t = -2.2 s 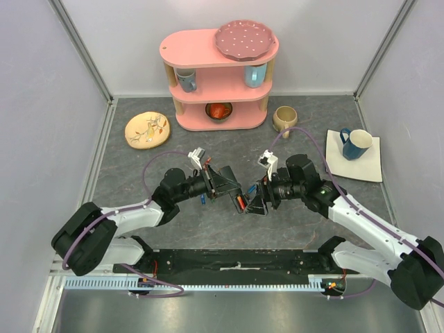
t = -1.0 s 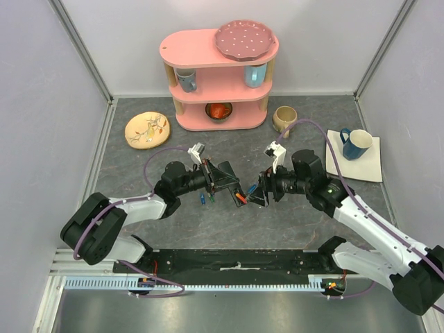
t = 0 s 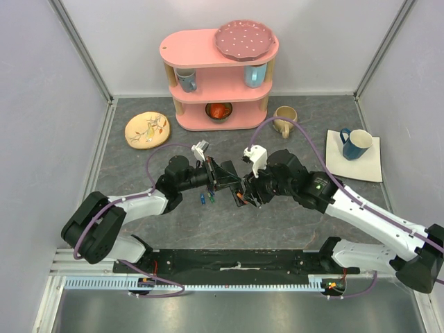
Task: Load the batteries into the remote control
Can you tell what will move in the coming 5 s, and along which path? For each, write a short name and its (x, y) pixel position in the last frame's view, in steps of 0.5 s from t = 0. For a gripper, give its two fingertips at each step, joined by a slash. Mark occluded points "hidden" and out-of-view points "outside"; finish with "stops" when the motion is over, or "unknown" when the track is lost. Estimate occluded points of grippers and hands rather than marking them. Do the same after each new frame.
black remote control: (234, 184) (234, 184) (234, 184) (232, 188) (227, 196) (219, 206) (217, 210) (216, 210) stops
red-orange battery: (241, 198) (241, 198) (242, 197) (249, 191) (259, 188) (260, 199) (261, 201) (262, 201) (262, 201) (262, 201) hidden
robot's left gripper: (240, 180)/(240, 180) (240, 181)/(241, 180) (240, 181)/(240, 180) (240, 182)/(240, 181) (231, 198)/(231, 198) (224, 206)/(224, 206) (224, 207)/(224, 207) (223, 207)/(224, 207) (221, 205)/(222, 205) stops
robot's right gripper: (242, 198)/(250, 189) (241, 201)/(247, 193) (243, 200)/(246, 197) (247, 193)/(248, 191) (266, 195)/(267, 194) (261, 202)/(262, 201) (260, 203)/(267, 199) (262, 193)/(272, 189) (258, 201)/(268, 198) (258, 195)/(269, 195) (258, 197)/(268, 196)

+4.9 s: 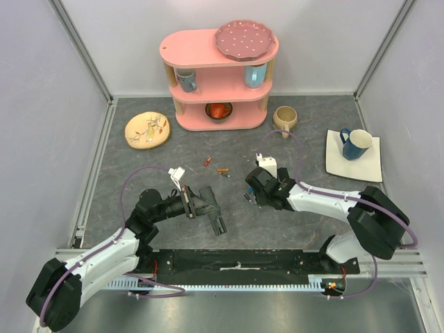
black remote control: (213, 211) (212, 212) (212, 213) (211, 215) (210, 218) stops
robot's left gripper: (219, 207)/(219, 207) (218, 206)/(219, 206) (218, 210)/(218, 210) (218, 212)/(218, 212) stops
robot's right gripper: (258, 197)/(268, 196) (260, 199)/(264, 197) (260, 194)/(260, 194) (245, 165)/(245, 165) (246, 168)/(246, 168) (245, 174)/(245, 173) (244, 176)/(246, 170) (245, 148)/(249, 146) (241, 166)/(260, 168) (239, 167)/(254, 171) (241, 171)/(257, 174)

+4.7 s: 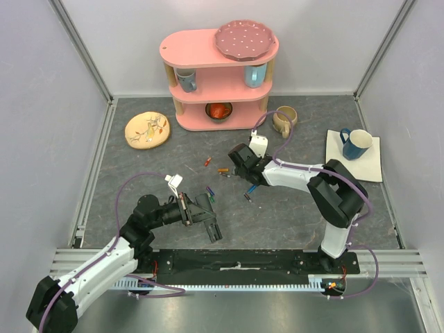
robot's right gripper: (240, 169)/(255, 172) (242, 171)/(257, 174) (244, 171)/(256, 173) (245, 171)/(254, 173) (243, 165)/(250, 159) (241, 184)/(244, 176) (238, 184)/(241, 176) (237, 186)/(242, 173) (234, 165)/(250, 151) (233, 164)/(248, 165) (241, 172)/(249, 174)

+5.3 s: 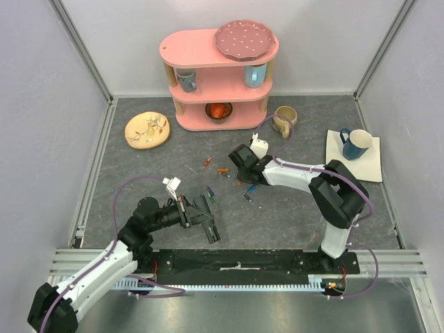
black remote control: (207, 219) (207, 219) (208, 218) (209, 216) (211, 207) (212, 199) stops
red-orange battery: (241, 180) (241, 180) hidden hidden hidden (225, 214) (223, 214) (222, 213) (220, 212) (219, 210) (218, 208)
robot's left gripper: (212, 216)/(213, 216) (212, 216)/(213, 216) (212, 216)/(213, 215) (215, 212)/(216, 211) (219, 197)/(219, 196) (219, 193)/(219, 193) stops
robot's right gripper: (241, 175)/(249, 177) (242, 177)/(248, 178) (246, 178)/(246, 178) (238, 175)/(238, 175) (225, 206)/(225, 206) (221, 206)/(221, 206) (218, 205)/(218, 205) (218, 208)/(218, 208) (217, 210)/(217, 210) (215, 211)/(218, 209) (214, 214)/(222, 209)

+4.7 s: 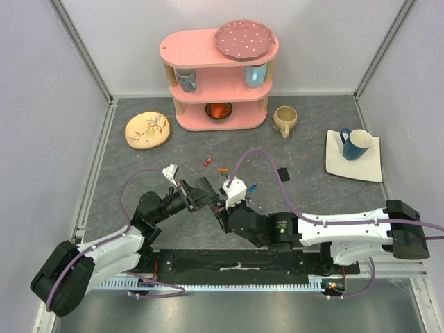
black remote control: (212, 200) (211, 197) (211, 195) (212, 196) (213, 193) stops
robot's left gripper: (218, 195)/(218, 194) (217, 192)/(218, 192) (218, 190)/(218, 190) (218, 191)/(218, 191) (220, 187)/(220, 186) stops
robot's right gripper: (215, 212)/(219, 209) (212, 214)/(222, 208) (216, 212)/(229, 204) (225, 202)/(245, 192) (220, 204)/(239, 199) (219, 202)/(235, 200) (218, 199)/(233, 198) (217, 198)/(232, 199) (217, 199)/(231, 200) (216, 199)/(231, 199) (222, 195)/(237, 194)

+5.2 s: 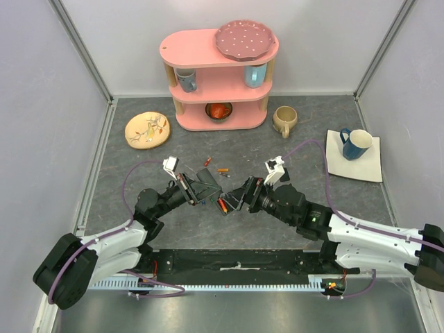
robot's right gripper: (222, 194)/(237, 194) (220, 192)/(235, 193) (219, 193)/(232, 195) (218, 194)/(231, 196) (216, 196)/(228, 197) (217, 196)/(227, 198) (216, 197)/(226, 199) (216, 197)/(225, 199) (214, 200)/(227, 200) (212, 201)/(226, 198) (221, 195)/(234, 190)

